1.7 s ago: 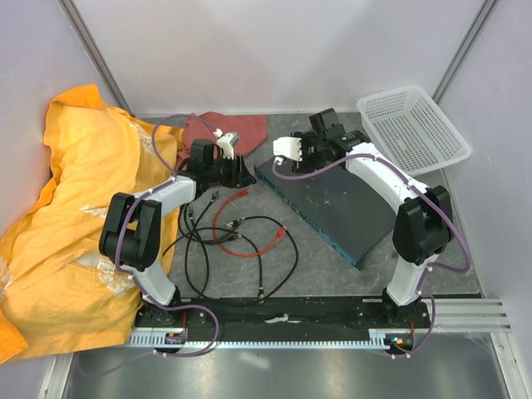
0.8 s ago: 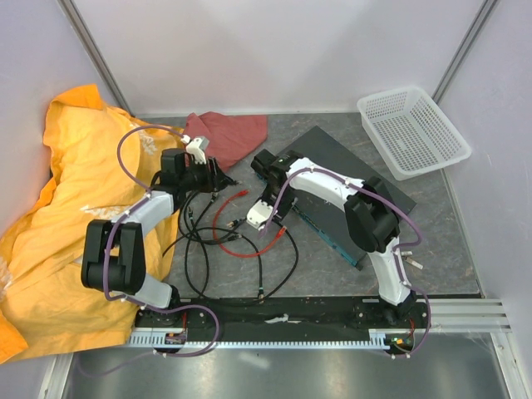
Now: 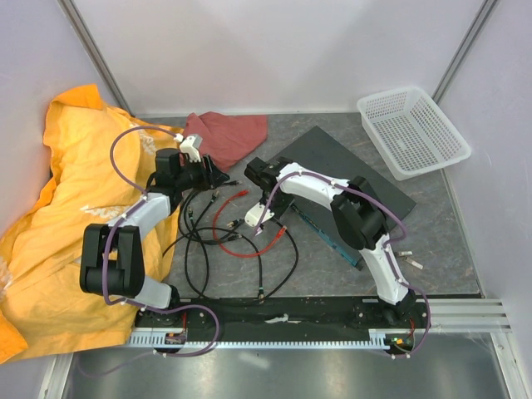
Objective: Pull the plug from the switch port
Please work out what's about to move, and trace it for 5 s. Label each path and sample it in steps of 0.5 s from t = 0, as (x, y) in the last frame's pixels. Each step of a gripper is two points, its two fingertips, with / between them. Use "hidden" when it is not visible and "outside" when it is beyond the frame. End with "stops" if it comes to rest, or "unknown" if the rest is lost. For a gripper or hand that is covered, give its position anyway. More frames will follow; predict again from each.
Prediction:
robot's left gripper: (220, 177)/(228, 177) (220, 176)/(228, 176) (221, 181)/(229, 181) (219, 182)/(227, 181) (220, 184)/(228, 184) stops
robot's right gripper: (287, 205)/(282, 201) (285, 203)/(285, 203) (280, 210)/(280, 210) (246, 220)/(246, 220) (281, 212)/(273, 203) (286, 213)/(280, 208) (286, 212)/(281, 209) (282, 212)/(282, 212) (259, 211)/(259, 211) (281, 203)/(271, 197) (289, 208)/(279, 202)

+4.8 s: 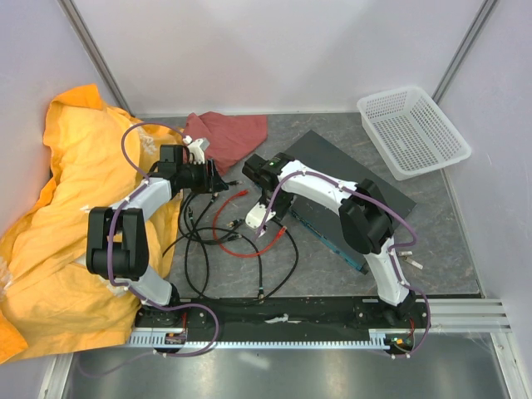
robot's right gripper: (288, 204)/(278, 198) (287, 213)/(277, 208) (287, 213)/(279, 207) (285, 211)/(285, 211) (282, 212)/(282, 212) (267, 211)/(267, 211) (283, 215)/(276, 208) (285, 209)/(279, 204) (286, 209)/(279, 204) (289, 212)/(282, 207) (284, 209)/(284, 209)

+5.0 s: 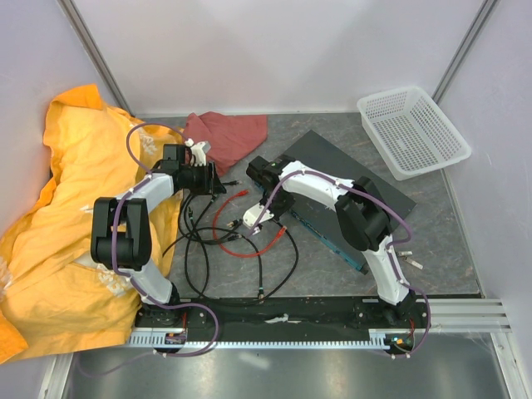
robot's left gripper: (217, 191)/(225, 191) (217, 192)/(225, 192) (214, 192)/(223, 191) (208, 182)/(216, 181) (210, 172)/(218, 171) (256, 210)/(263, 206) (277, 219)/(282, 214) (293, 221)/(296, 217) (297, 218)/(297, 218) (273, 224)/(273, 224) (289, 225)/(293, 221)
robot's right gripper: (284, 209)/(284, 209) (281, 211)/(281, 211) (280, 214)/(280, 214) (247, 241)/(247, 241) (271, 192)/(269, 175) (312, 195)/(326, 183) (317, 208)/(334, 202) (323, 214)/(341, 208) stops

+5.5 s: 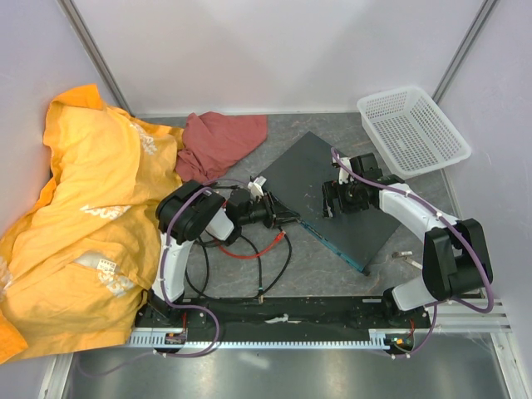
robot's left gripper: (298, 218)/(299, 215) (296, 217)/(297, 215) (292, 216)/(294, 214) (297, 222)/(299, 219) (300, 222)/(301, 220) (301, 221)/(301, 221) (295, 225)/(295, 225) (286, 229)/(290, 225) (301, 224)/(303, 222) stops

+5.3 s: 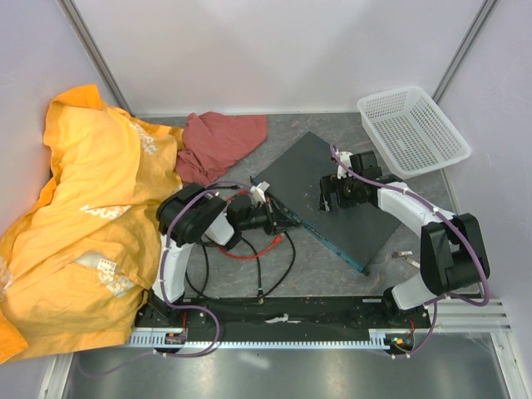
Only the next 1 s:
robot's left gripper: (298, 224)/(298, 224) (280, 222)/(282, 221) (275, 210)/(282, 210)

